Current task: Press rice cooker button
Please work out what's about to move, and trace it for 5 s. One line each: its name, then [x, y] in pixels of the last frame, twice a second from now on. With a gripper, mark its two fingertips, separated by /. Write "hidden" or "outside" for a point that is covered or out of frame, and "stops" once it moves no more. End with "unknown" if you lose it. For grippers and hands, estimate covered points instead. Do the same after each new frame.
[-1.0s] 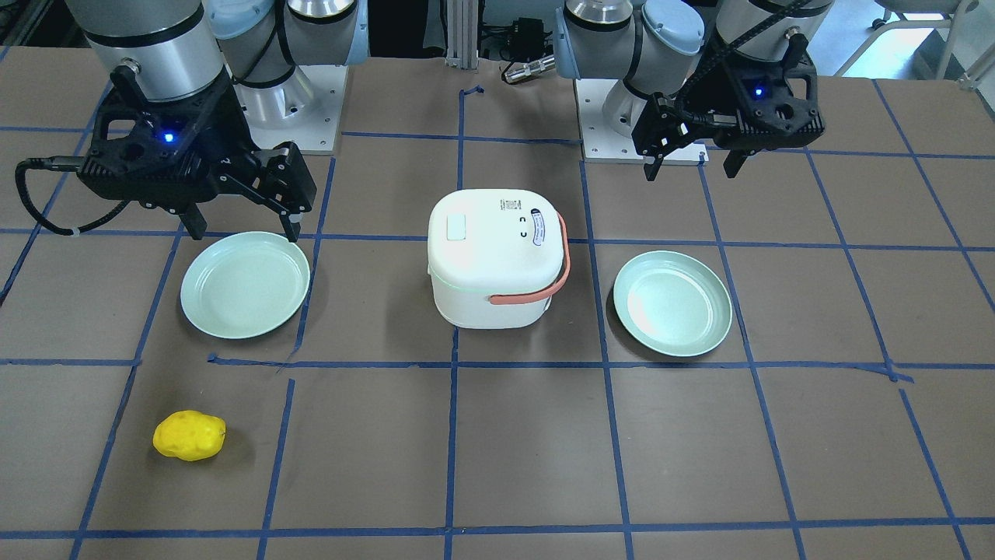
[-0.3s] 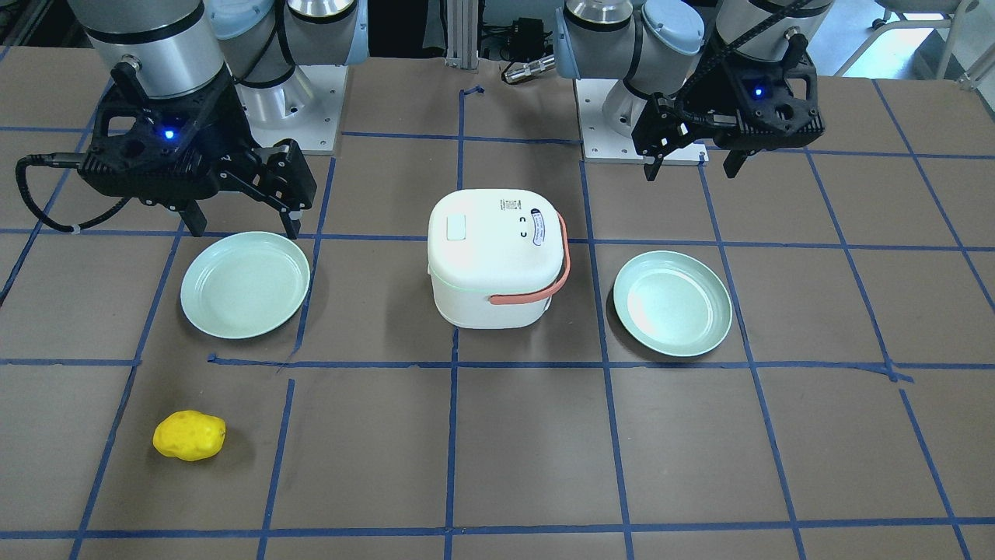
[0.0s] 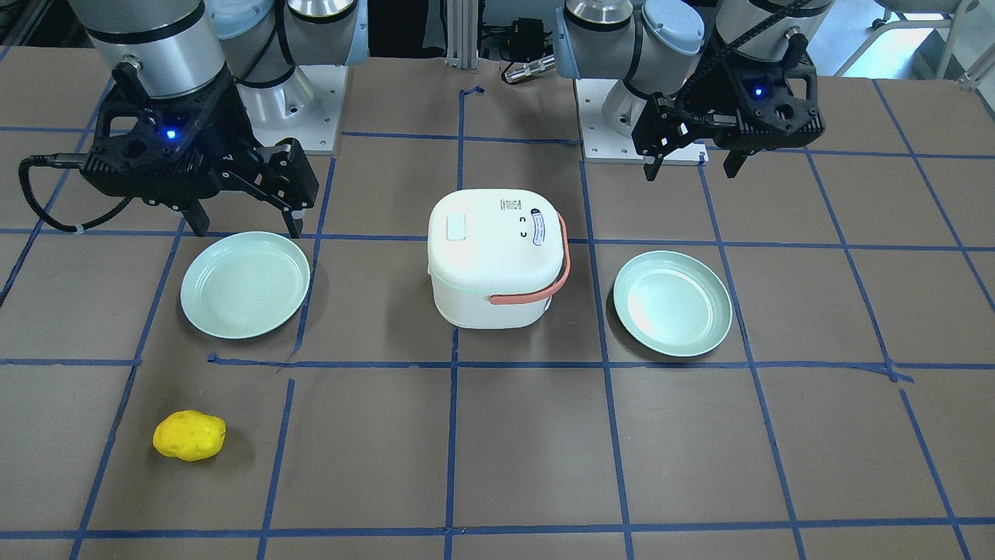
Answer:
white rice cooker lid: [494, 233] [494, 233] [494, 233] [494, 233] [494, 233] [494, 233] [494, 233] [496, 232] [507, 220] [518, 208] [531, 202]
robot's right gripper: [293, 233]/[207, 230] [298, 233]/[215, 230] [302, 233]/[221, 230] [324, 234]/[303, 234] [392, 223]/[388, 222] [429, 210]/[429, 210] [446, 218]/[446, 218] [451, 232]/[450, 232] [450, 235]/[450, 235] [428, 223]/[408, 221] [376, 224]/[300, 222]

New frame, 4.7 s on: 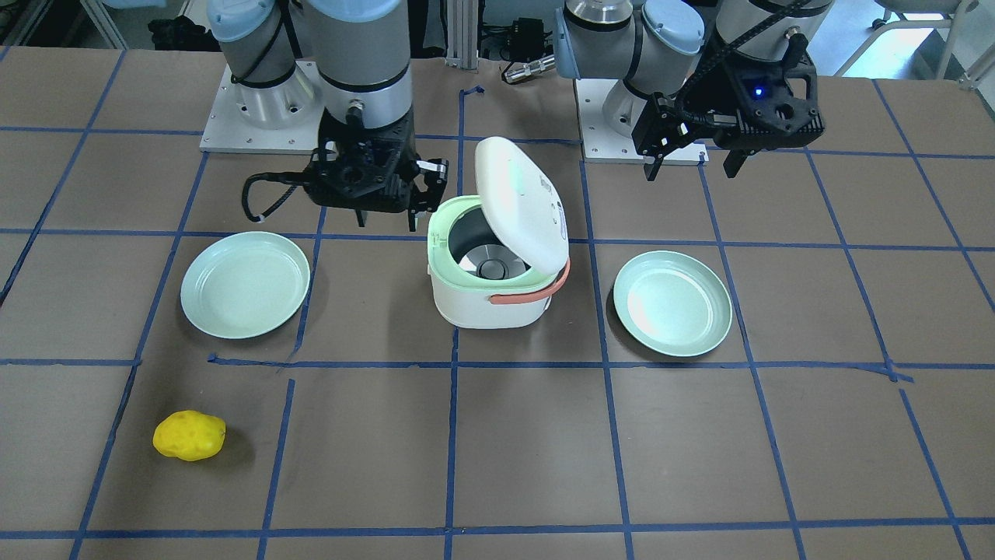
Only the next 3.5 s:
white rice cooker lid: [522, 204] [536, 200] [549, 197] [562, 193] stops
robot's right gripper: [407, 227]/[366, 222] [361, 223]/[278, 223] [322, 226]/[234, 224] [289, 224]/[199, 218] [281, 219]/[189, 214] stops

